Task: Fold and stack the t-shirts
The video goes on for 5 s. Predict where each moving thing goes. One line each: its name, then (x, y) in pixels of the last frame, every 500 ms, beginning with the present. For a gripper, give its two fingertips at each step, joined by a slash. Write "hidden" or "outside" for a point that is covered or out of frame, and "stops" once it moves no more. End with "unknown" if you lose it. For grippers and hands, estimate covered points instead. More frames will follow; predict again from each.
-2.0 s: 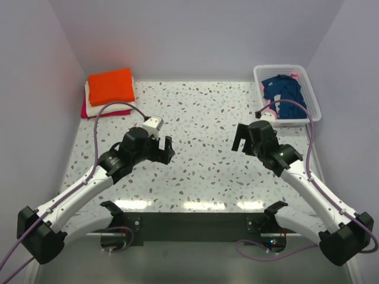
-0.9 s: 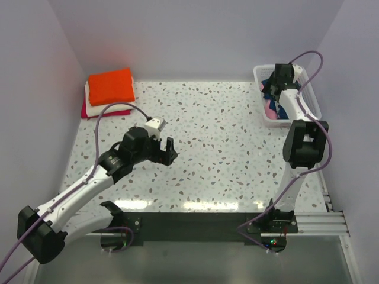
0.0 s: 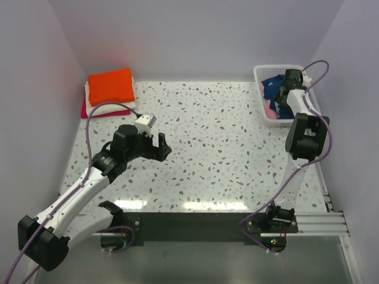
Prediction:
navy blue t-shirt with cartoon print: (285, 96) (285, 96) (285, 84) (239, 86) (212, 138) (213, 144) (212, 141) (208, 140) (195, 141) (193, 142) (191, 140)
robot's left gripper: (153, 144)/(171, 150) (154, 145)/(171, 151) (154, 145)/(171, 151) (153, 146)/(171, 151) (152, 147)/(170, 151) (167, 172)/(183, 174) (191, 179)/(197, 180) (162, 151)/(162, 151) (137, 154)/(137, 154) (136, 158)/(136, 158) (136, 157)/(136, 157)
robot's right gripper: (282, 103)/(295, 110) (287, 105)/(287, 105) (295, 68)/(295, 68) (246, 57)/(246, 57) (224, 101)/(229, 103) (233, 139)/(244, 143) (236, 144)/(249, 148) (235, 150)/(247, 153) (236, 152)/(248, 156) (238, 154)/(248, 157) (241, 143)/(241, 143)

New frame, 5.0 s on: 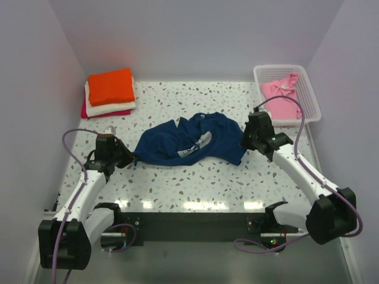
navy blue t-shirt with cartoon print: (191, 140) (192, 141) (193, 142) (193, 140) (193, 138) (197, 143) (203, 153) stops
robot's left gripper: (136, 157)/(136, 157) (133, 156)/(133, 156) (133, 155)/(133, 155) (134, 155)/(134, 155) (138, 154)/(138, 154) (152, 162)/(152, 162) (141, 170)/(153, 163) (147, 136)/(156, 132) (159, 122)/(169, 122) (162, 124)/(170, 124) (167, 124)/(167, 124)
robot's right gripper: (241, 142)/(241, 142) (239, 152)/(250, 154) (247, 163)/(255, 165) (248, 159)/(248, 159) (263, 110)/(263, 110) (265, 124)/(265, 124) (268, 139)/(276, 142) (237, 127)/(246, 129) (225, 109)/(232, 109) (220, 107)/(227, 107) (213, 114)/(221, 113)

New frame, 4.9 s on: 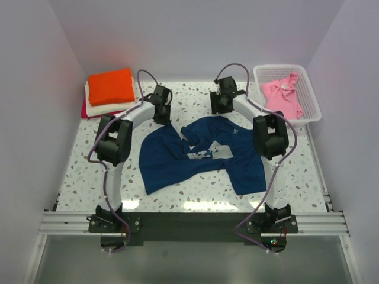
navy blue t-shirt with cartoon print: (204, 155) (204, 155) (203, 154) (202, 152) (200, 144) (201, 141) (201, 139) (201, 139) (201, 139) (202, 137) (203, 135)
robot's left gripper: (167, 124)/(167, 124) (164, 123)/(164, 123) (145, 112)/(145, 112) (138, 110)/(138, 110) (133, 109)/(133, 109) (134, 101)/(134, 101) (135, 99)/(135, 99) (136, 101)/(136, 101) (137, 101)/(137, 101) (137, 100)/(137, 100) (137, 100)/(147, 96)
robot's right gripper: (213, 113)/(222, 112) (213, 115)/(222, 114) (218, 119)/(223, 118) (229, 118)/(229, 118) (251, 110)/(251, 110) (252, 106)/(252, 106) (247, 103)/(251, 105) (224, 96)/(235, 97) (221, 101)/(224, 101) (238, 100)/(238, 100) (233, 86)/(242, 89)

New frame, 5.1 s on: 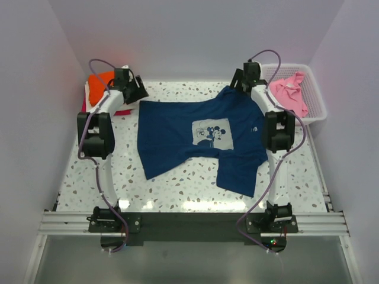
robot's left gripper: (137, 100)/(148, 95) (134, 138)/(143, 132) (135, 179)/(141, 174) (141, 179)/(148, 174) (147, 178)/(152, 175) (143, 169)/(143, 169) (131, 166)/(131, 166) (133, 165)/(133, 165) (136, 162)/(136, 162) (137, 163)/(137, 163) (132, 170)/(132, 170)
robot's right gripper: (232, 87)/(244, 91) (245, 116)/(258, 122) (248, 156)/(261, 163) (249, 160)/(261, 167) (250, 163)/(262, 170) (250, 167)/(261, 173) (244, 182)/(254, 188) (249, 187)/(259, 194) (253, 193)/(254, 194) (257, 184)/(257, 184) (262, 192)/(262, 192)

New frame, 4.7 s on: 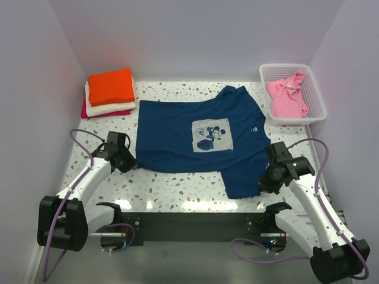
robot's left gripper: (136, 166)/(136, 166) (128, 175)/(128, 175) (125, 175)/(125, 175) (129, 169)/(130, 168) (125, 182)/(133, 174) (129, 186)/(134, 181) (129, 176)/(129, 176) (128, 171)/(128, 171) (133, 159)/(133, 159) (137, 141)/(137, 141) (136, 137)/(136, 137)
robot's right gripper: (260, 189)/(260, 189) (266, 183)/(266, 183) (268, 177)/(268, 177) (265, 182)/(265, 182) (262, 179)/(262, 179) (261, 179)/(261, 179) (265, 178)/(265, 178) (267, 172)/(267, 172) (262, 159)/(262, 159) (253, 145)/(253, 145) (256, 134)/(256, 134)

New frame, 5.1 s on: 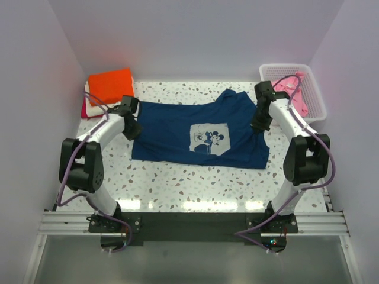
robot's left gripper: (137, 137)/(137, 137) (135, 135)/(135, 135) (134, 133)/(134, 133) (135, 132)/(135, 132) (129, 135)/(137, 129) (128, 159)/(135, 152) (132, 154)/(136, 151) (134, 154)/(134, 154) (134, 154)/(134, 154) (133, 154)/(133, 154) (130, 155)/(130, 155)
robot's right gripper: (257, 133)/(257, 133) (259, 128)/(259, 128) (258, 121)/(258, 121) (257, 122)/(257, 122) (255, 122)/(256, 122) (251, 129)/(257, 131) (256, 152)/(262, 154) (263, 157)/(268, 160) (259, 155)/(265, 158) (264, 159)/(264, 159) (273, 158)/(273, 158)

